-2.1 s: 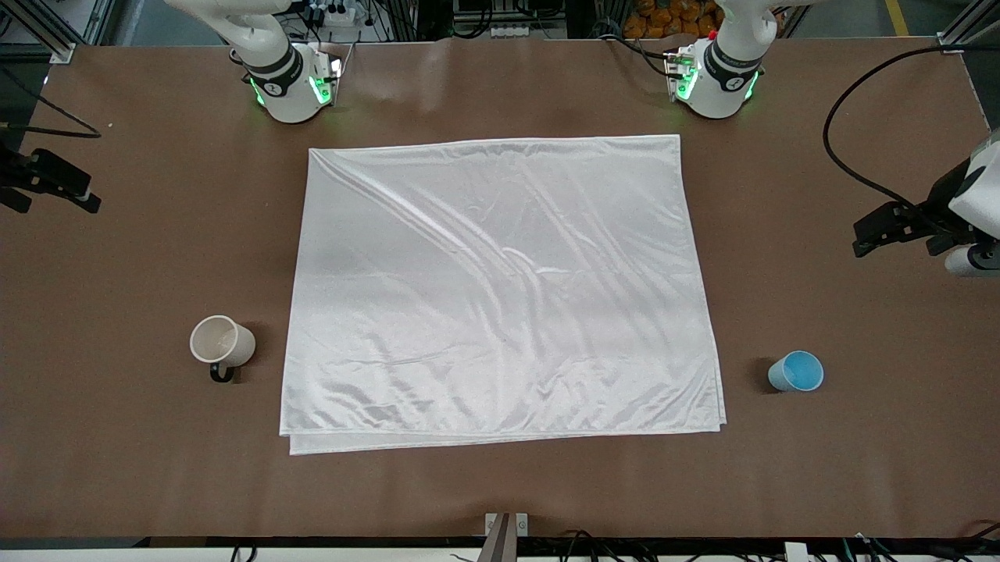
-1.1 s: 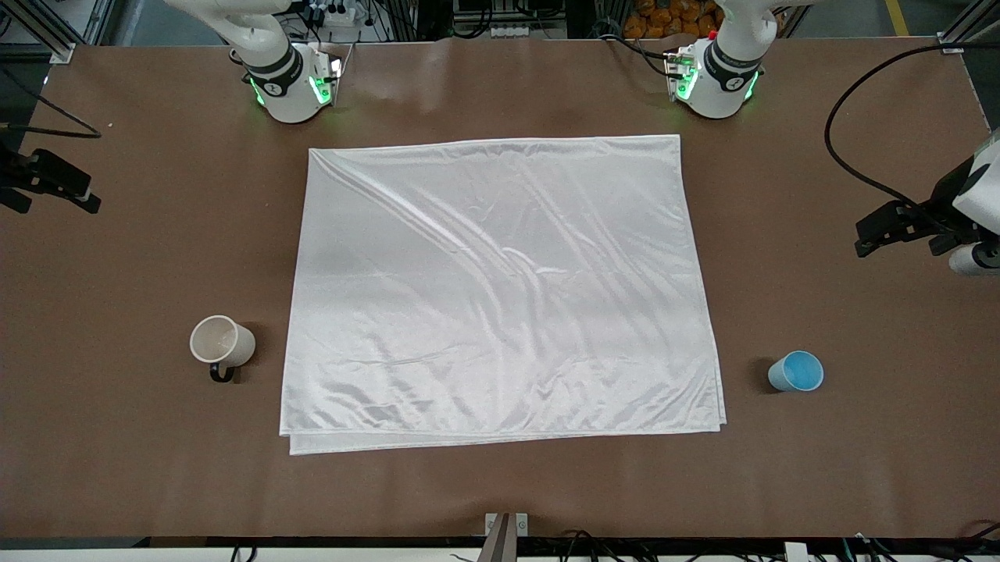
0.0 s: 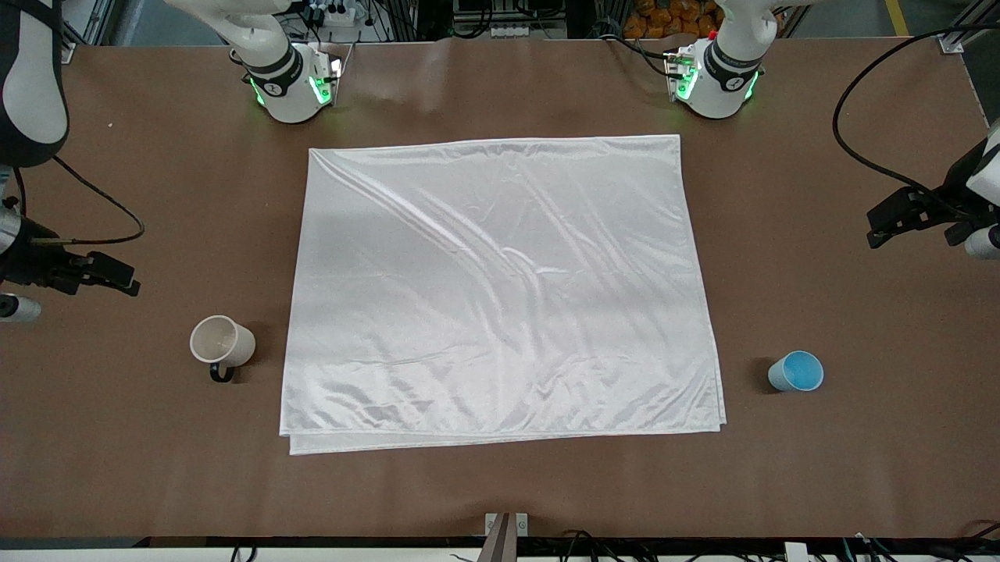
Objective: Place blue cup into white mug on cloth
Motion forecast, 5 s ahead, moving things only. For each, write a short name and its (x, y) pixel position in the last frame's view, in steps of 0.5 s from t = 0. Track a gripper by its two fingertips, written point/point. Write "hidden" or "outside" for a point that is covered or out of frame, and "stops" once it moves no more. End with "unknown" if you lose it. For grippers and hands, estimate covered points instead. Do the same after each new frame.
white mug: (222, 345) (222, 345) (222, 345) (222, 345) (222, 345) (222, 345) (222, 342) (223, 339) (247, 334) (317, 322) (393, 303)
robot's left gripper: (873, 244)/(944, 241) (873, 295)/(941, 290) (847, 336)/(903, 331) (829, 354)/(878, 347) (819, 368)/(865, 361) (811, 378)/(855, 371) (793, 378)/(834, 372) (794, 377)/(813, 374) (802, 376)/(804, 376) (800, 380)/(802, 379) (803, 386)/(805, 385)
robot's right gripper: (78, 288)/(134, 289) (100, 321)/(154, 323) (140, 352)/(187, 355) (169, 377)/(214, 379) (189, 378)/(232, 379) (199, 372)/(239, 371) (217, 371)/(229, 370) (224, 366)/(228, 366) (238, 363)/(243, 363) (320, 358)/(324, 358) (394, 333)/(398, 333)

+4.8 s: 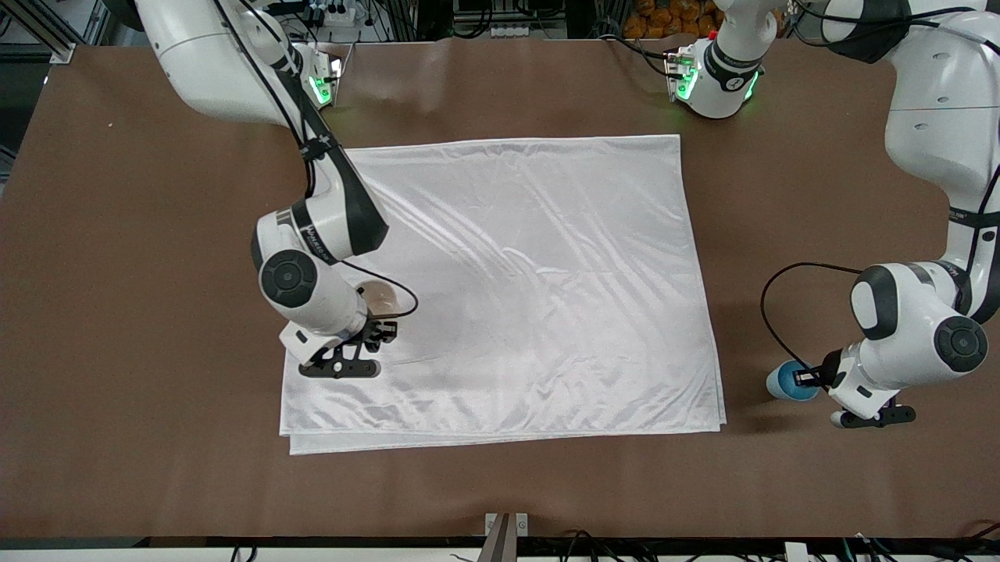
white mug: (372, 309) (424, 295) (460, 283) (477, 279) stops
blue cup: (794, 381) (799, 383) (802, 377) (798, 359) (777, 350) (745, 328) (664, 283) (586, 248) (523, 242) (498, 240) (480, 240)
robot's left gripper: (801, 382)/(803, 382) (809, 391)/(811, 391) (813, 383)/(816, 383) (807, 367)/(810, 367) (787, 359)/(789, 359) (754, 336)/(757, 336) (685, 290)/(688, 290) (599, 257)/(602, 257) (539, 249)/(542, 249) (513, 248)/(515, 248) (494, 244)/(497, 244)
robot's right gripper: (371, 340)/(376, 340) (422, 324)/(426, 324) (461, 308)/(465, 308) (474, 306)/(478, 306) (478, 308)/(482, 308) (470, 309)/(492, 310) (465, 313)/(502, 315) (421, 340)/(465, 347) (344, 376)/(390, 383) (255, 401)/(304, 404) (201, 383)/(253, 386)

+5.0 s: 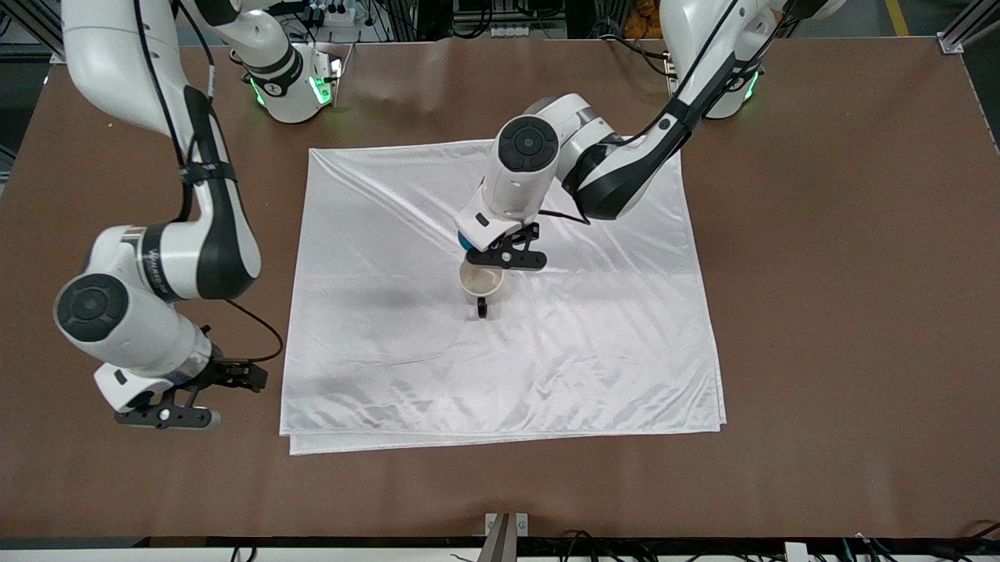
blue cup: (480, 240) (480, 249) (480, 260) (480, 268) (480, 273) (480, 274) hidden (480, 275) stops
robot's left gripper: (494, 244)/(497, 244) (495, 249)/(497, 249) (494, 260)/(496, 260) (491, 262)/(493, 262) (493, 268)/(495, 268) (476, 269)/(508, 270) (467, 274)/(511, 276) (494, 273)/(546, 272) (522, 251)/(577, 247) (583, 241)/(642, 235) (690, 228)/(757, 224)
robot's right gripper: (201, 383)/(253, 386) (110, 311)/(169, 313) (52, 217)/(121, 217) (38, 204)/(107, 203) (28, 197)/(95, 198) (53, 206)/(113, 206) (40, 202)/(103, 203) stops

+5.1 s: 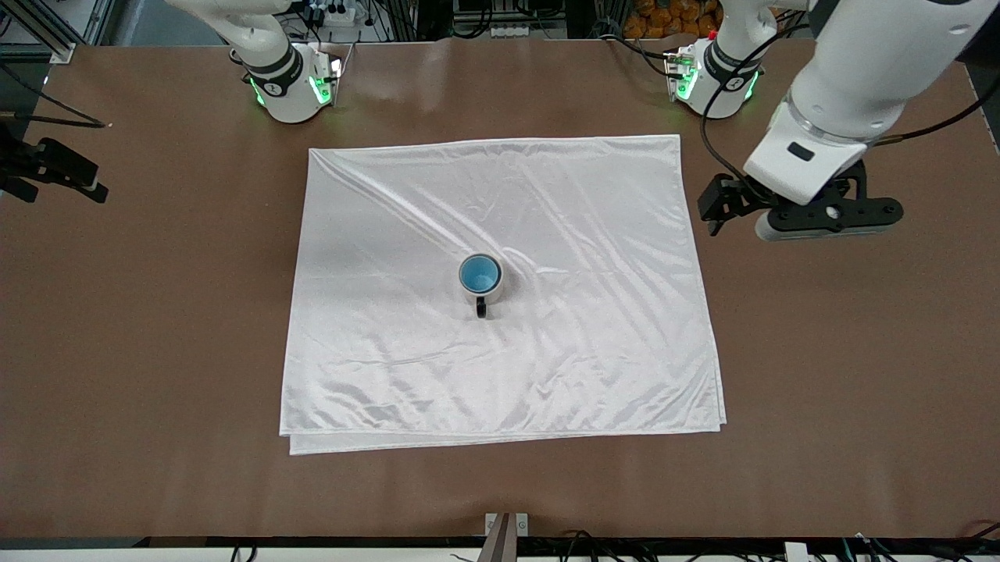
robot's left gripper: (712, 231)/(779, 227) (769, 246)/(835, 240) (809, 253)/(875, 246) (812, 275)/(871, 266) (807, 290)/(862, 279) (810, 277)/(865, 267) (826, 257)/(883, 245) (833, 258)/(890, 246) (844, 254)/(906, 245) (861, 251)/(925, 242) (857, 232)/(922, 227)
robot's right gripper: (38, 196)/(103, 197) (39, 196)/(103, 196) (38, 195)/(103, 196) (39, 195)/(103, 196) (40, 194)/(104, 194) (38, 192)/(103, 193) (37, 192)/(102, 193) (37, 192)/(102, 193) (33, 192)/(98, 192) (12, 192)/(82, 191) (13, 192)/(84, 191)

